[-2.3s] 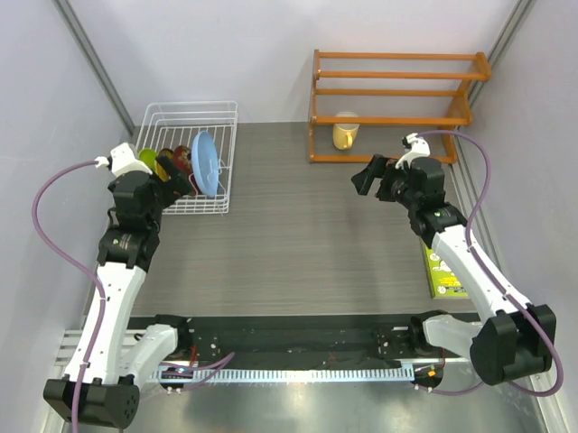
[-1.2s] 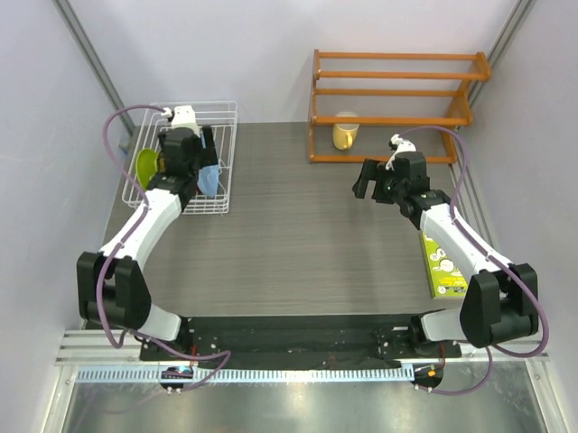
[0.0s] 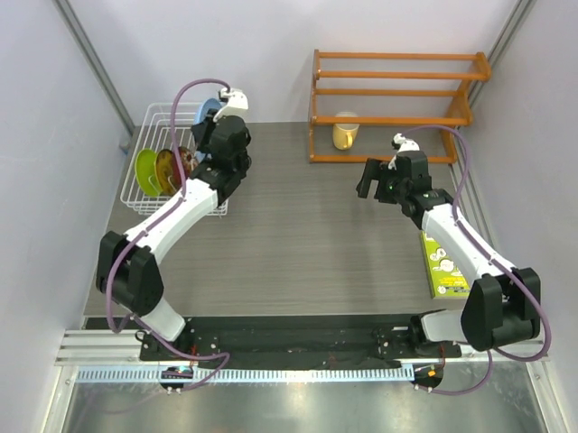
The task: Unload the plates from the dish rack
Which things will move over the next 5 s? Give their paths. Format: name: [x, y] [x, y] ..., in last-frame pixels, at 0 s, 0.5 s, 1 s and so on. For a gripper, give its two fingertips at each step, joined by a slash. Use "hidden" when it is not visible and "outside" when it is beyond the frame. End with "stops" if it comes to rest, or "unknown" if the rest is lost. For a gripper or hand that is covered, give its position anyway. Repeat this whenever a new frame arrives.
light blue plate: [208, 130] [263, 165] [294, 182] [315, 191] [331, 205] [334, 221] stops
red floral plate: [185, 170] [185, 170] [185, 170] [185, 170] [185, 170] [185, 170] hidden hidden hidden hidden [262, 177]
robot's left gripper: [194, 127]/[195, 127] [229, 149]/[230, 149] [265, 183]/[266, 183] [273, 183]/[281, 183] [193, 180]/[227, 173] [152, 182]/[184, 172] [164, 177]/[189, 171] [177, 172]/[178, 171] [173, 163]/[173, 163] [180, 154]/[180, 154] [252, 190]/[252, 190]
robot's right gripper: [359, 187]/[388, 191] [349, 179]/[376, 183] [333, 183]/[351, 188] [334, 194]/[336, 194] [359, 212]/[362, 213] [353, 224]/[370, 229] [372, 212]/[395, 218] [375, 209]/[399, 215] [374, 213]/[398, 219] [369, 193]/[395, 199] [329, 186]/[347, 191]

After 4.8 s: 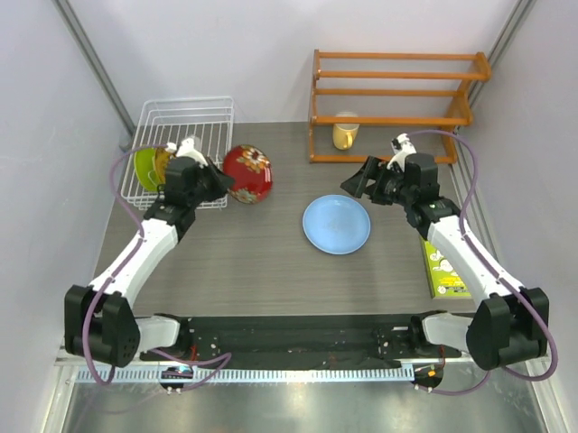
red floral plate: [247, 174] [292, 183] [307, 194] [341, 207] [336, 222] stops
robot's left gripper: [233, 179]/[233, 179] [276, 188]/[276, 188] [270, 194]/[287, 188] [192, 177]/[225, 169] [173, 184]/[208, 176] [168, 182]/[202, 175] [143, 170]/[172, 159] [142, 168]/[163, 160] [153, 165]/[155, 164] [151, 159]/[152, 158] [152, 137]/[153, 137]
robot's right gripper: [342, 185]/[363, 190] [313, 189]/[329, 194] [325, 195]/[326, 195] [359, 215]/[361, 216] [343, 221]/[352, 225] [358, 207]/[379, 214] [367, 205]/[390, 211] [364, 213]/[386, 218] [363, 214]/[385, 218] [363, 213]/[385, 218] [364, 205]/[386, 210]

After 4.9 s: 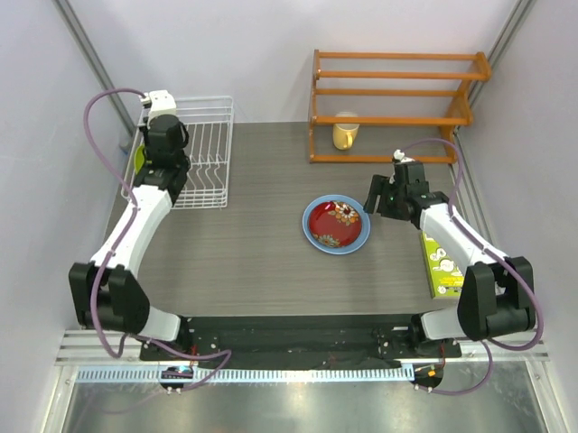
yellow patterned plate: hidden [246, 178] [288, 188] [300, 195] [330, 208] [339, 220] [335, 224] stops
robot's left gripper: [150, 138]/[151, 138] [207, 161]/[208, 161] [265, 184]/[265, 184] [278, 191]/[278, 191] [230, 191]/[254, 187] [178, 189]/[212, 180] [173, 192]/[207, 183] [159, 188]/[193, 179] [132, 176]/[161, 163] [125, 174]/[146, 161] [129, 169]/[144, 159]
robot's right gripper: [365, 208]/[387, 212] [348, 194]/[367, 198] [320, 188]/[335, 191] [317, 193]/[318, 193] [350, 203]/[351, 203] [356, 219]/[357, 219] [343, 217]/[358, 223] [362, 211]/[381, 216] [364, 214]/[384, 218] [360, 219]/[380, 223] [358, 219]/[377, 223]

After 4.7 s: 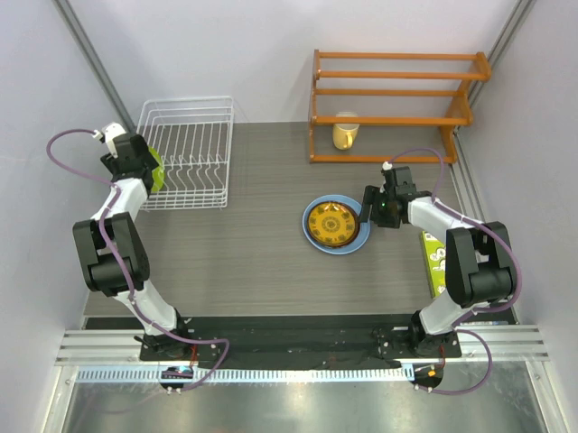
lime green plate: [152, 169] [151, 163] [150, 158] [147, 144] [187, 146] [261, 173] [306, 197] [321, 199] [334, 201] [337, 217] [336, 221]
robot's left gripper: [126, 173]/[144, 161] [132, 171]/[146, 162] [139, 167]/[139, 167] [136, 159]/[136, 159] [146, 136]/[146, 136] [248, 189]/[248, 188] [290, 207]/[290, 207] [290, 210]/[298, 208] [249, 200]/[270, 197] [200, 203]/[228, 198] [186, 207]/[220, 200]
robot's right gripper: [359, 220]/[378, 224] [357, 219]/[376, 223] [358, 217]/[377, 221] [368, 207]/[392, 212] [368, 199]/[392, 204] [342, 192]/[361, 196] [324, 198]/[339, 202] [335, 203]/[336, 203] [363, 204]/[364, 204] [362, 222]/[362, 222] [351, 219]/[360, 223]

